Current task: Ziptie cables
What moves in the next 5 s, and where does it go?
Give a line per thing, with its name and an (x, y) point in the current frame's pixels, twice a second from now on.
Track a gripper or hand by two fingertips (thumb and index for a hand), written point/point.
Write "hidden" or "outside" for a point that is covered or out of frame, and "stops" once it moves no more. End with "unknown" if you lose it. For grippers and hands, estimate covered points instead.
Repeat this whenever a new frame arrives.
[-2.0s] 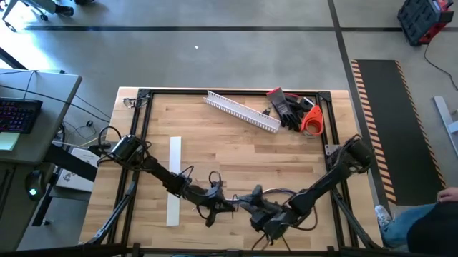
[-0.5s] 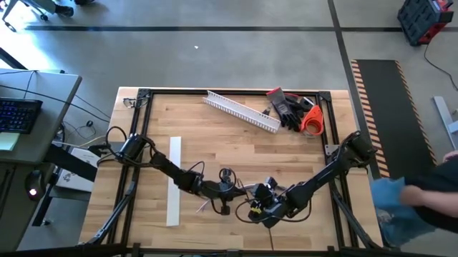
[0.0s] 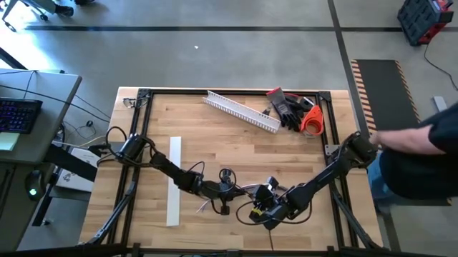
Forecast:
black zip tie: (240, 188) (237, 192) (236, 191) (233, 194) (233, 194) (233, 194) (235, 197) (238, 199) stops
human hand: (371, 137)/(371, 143) (361, 131)/(361, 136) (358, 88)/(359, 94) (333, 62)/(334, 68) (319, 38)/(320, 43) outside outside outside outside outside outside
robot's left gripper: (245, 194)/(245, 194) (239, 197)/(239, 203) (238, 203)/(237, 207) (245, 201)/(241, 209) (246, 197)/(243, 203) (246, 198)/(245, 201) (245, 200)/(245, 200) stops
robot's right gripper: (249, 195)/(249, 195) (246, 197)/(246, 197) (247, 196)/(247, 196) (246, 201)/(246, 201) (246, 204)/(246, 204) (246, 204)/(246, 204) (247, 207)/(247, 207) (262, 229)/(262, 229) (245, 233)/(245, 232) (242, 214)/(242, 213) (244, 204)/(247, 195)

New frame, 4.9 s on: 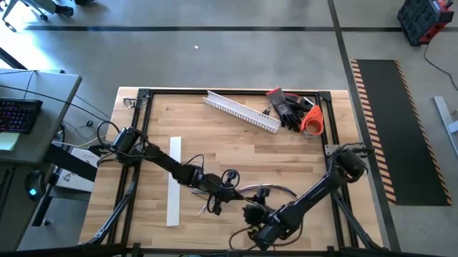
black zip tie: (240, 199) (240, 198) (240, 198) (242, 199) (245, 199) (246, 200) (247, 203) (247, 205) (248, 207) stops
robot's left gripper: (243, 198)/(243, 198) (243, 198)/(243, 198) (243, 197)/(243, 197) (241, 194)/(241, 194) (241, 197)/(241, 197) (241, 198)/(241, 198) (242, 198)/(242, 198) (241, 204)/(240, 205) (244, 203)/(240, 210) (245, 206)/(244, 208) (243, 208)/(243, 208)
robot's right gripper: (243, 207)/(245, 198) (245, 200)/(247, 196) (249, 205)/(250, 205) (268, 226)/(268, 226) (244, 207)/(246, 202) (243, 199)/(245, 195) (247, 205)/(247, 205) (252, 214)/(252, 214) (245, 207)/(245, 207) (245, 208)/(245, 208) (252, 215)/(252, 215)

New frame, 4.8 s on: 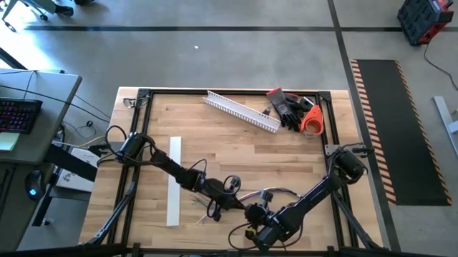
black zip tie: (273, 220) (268, 219) (265, 218) stops
black zip tie: (248, 208) (251, 212) (253, 213) (253, 212) (253, 212) (253, 212) (253, 212) (254, 213) (254, 215) (253, 216) (251, 218)
robot's left gripper: (244, 209)/(244, 209) (238, 202)/(238, 202) (237, 201)/(237, 201) (237, 201)/(237, 201) (237, 201)/(237, 201) (237, 201)/(237, 201) (237, 201)/(237, 201) (237, 201)/(237, 201) (237, 201)/(237, 201) (235, 200)/(233, 205) (235, 198)/(232, 203)
robot's right gripper: (246, 209)/(246, 209) (267, 225)/(267, 225) (283, 227)/(284, 224) (246, 215)/(249, 206) (240, 205)/(241, 201) (238, 205)/(239, 202) (237, 204)/(238, 201) (237, 202)/(237, 201) (248, 211)/(248, 211) stops

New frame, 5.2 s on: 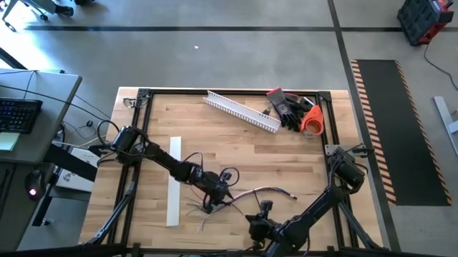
black zip tie: (250, 219) (254, 215) (256, 213) (256, 212) (256, 212) (255, 213) (255, 215) (254, 218) stops
robot's right gripper: (246, 216)/(246, 216) (248, 216)/(248, 216) (252, 210)/(254, 206) (234, 209)/(238, 199) (235, 202)/(235, 201) (236, 202)/(236, 202) (233, 202)/(233, 202) (234, 206)/(234, 206) (234, 206)/(234, 206) stops

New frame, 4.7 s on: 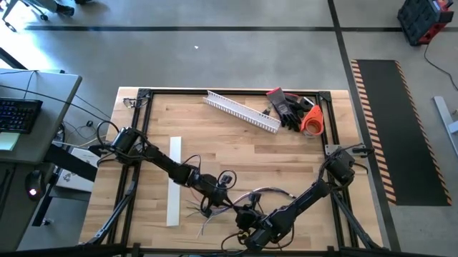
robot's right gripper: (234, 206)/(234, 206) (241, 214)/(241, 214) (252, 217)/(252, 217) (238, 217)/(241, 207) (231, 206)/(234, 200) (234, 203)/(234, 203) (247, 211)/(247, 211) (240, 213)/(242, 205) (229, 208)/(232, 201) (232, 204)/(233, 202) (234, 204)/(234, 204)

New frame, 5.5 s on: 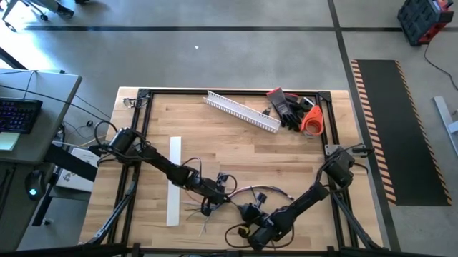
black zip tie: (253, 219) (254, 218) (250, 226) stops
white slotted cable duct: (242, 112) (242, 112) (242, 112) (240, 116) (237, 121) (231, 148) (235, 164) stops
robot's left gripper: (230, 200)/(229, 200) (231, 181)/(229, 188) (232, 122)/(232, 129) (237, 110)/(236, 117) (230, 120)/(230, 121) (225, 151)/(225, 151) (228, 170)/(228, 170) (228, 166)/(227, 173) (209, 195)/(208, 201) (213, 203)/(212, 214) (216, 206)/(217, 215)
robot's right gripper: (239, 208)/(239, 208) (244, 212)/(246, 207) (256, 215)/(261, 204) (258, 213)/(263, 203) (257, 214)/(263, 203) (268, 224)/(274, 213) (284, 210)/(290, 201) (283, 201)/(288, 193) (286, 198)/(286, 197) stops

